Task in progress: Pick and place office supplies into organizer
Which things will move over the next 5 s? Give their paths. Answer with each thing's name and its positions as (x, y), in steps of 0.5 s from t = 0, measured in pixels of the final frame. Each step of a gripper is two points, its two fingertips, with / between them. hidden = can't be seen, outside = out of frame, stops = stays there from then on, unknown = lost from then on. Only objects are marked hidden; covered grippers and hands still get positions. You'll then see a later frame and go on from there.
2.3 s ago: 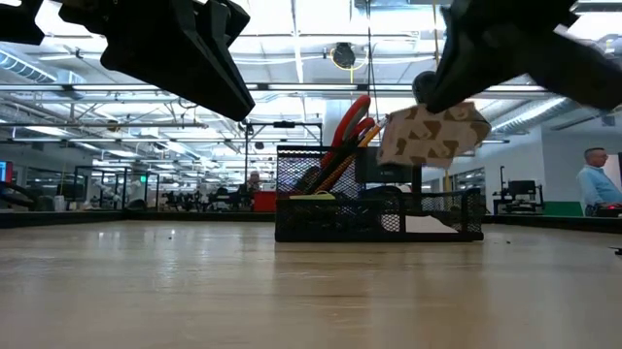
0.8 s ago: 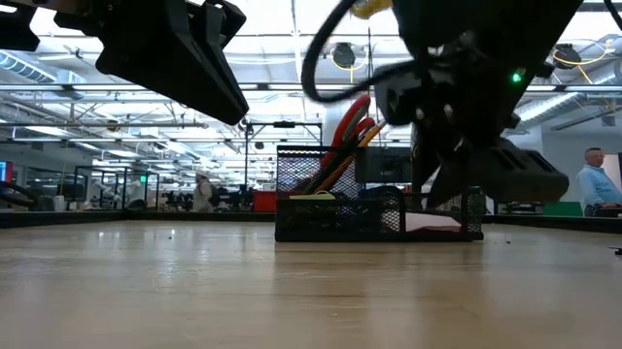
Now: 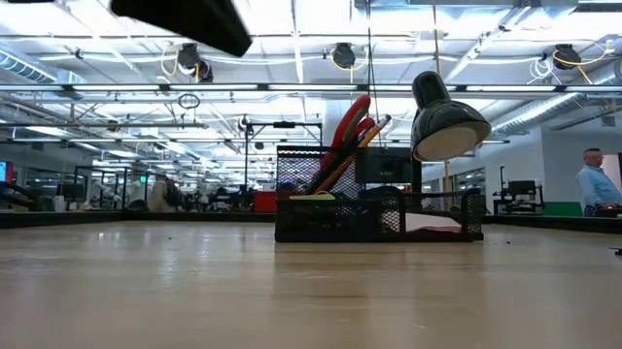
robot's left gripper: (252, 55)/(246, 57) (261, 97)/(260, 97) (285, 73)/(285, 73) (287, 74)/(285, 76) (287, 75)/(285, 76) (274, 69)/(273, 69) (210, 55)/(210, 55) (223, 28)/(223, 28) (224, 33)/(223, 33) (186, 47)/(185, 47) (171, 72)/(171, 72)
robot's right gripper: outside (433, 93)/(433, 93) (413, 140)/(413, 140) (412, 183)/(412, 183) (414, 191)/(414, 191) (405, 110)/(405, 110) (464, 39)/(464, 39) (500, 35)/(500, 35) (511, 51)/(511, 51) (497, 77)/(497, 77) (498, 72)/(498, 72)

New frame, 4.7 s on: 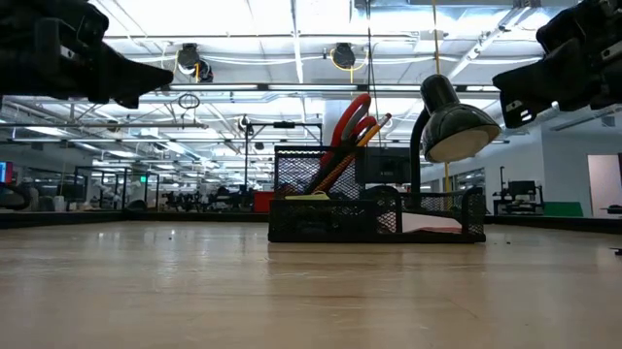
robot's left gripper: (174, 73)/(174, 73) (170, 74)/(170, 74) (170, 84)/(170, 84) (167, 95)/(167, 95) stops

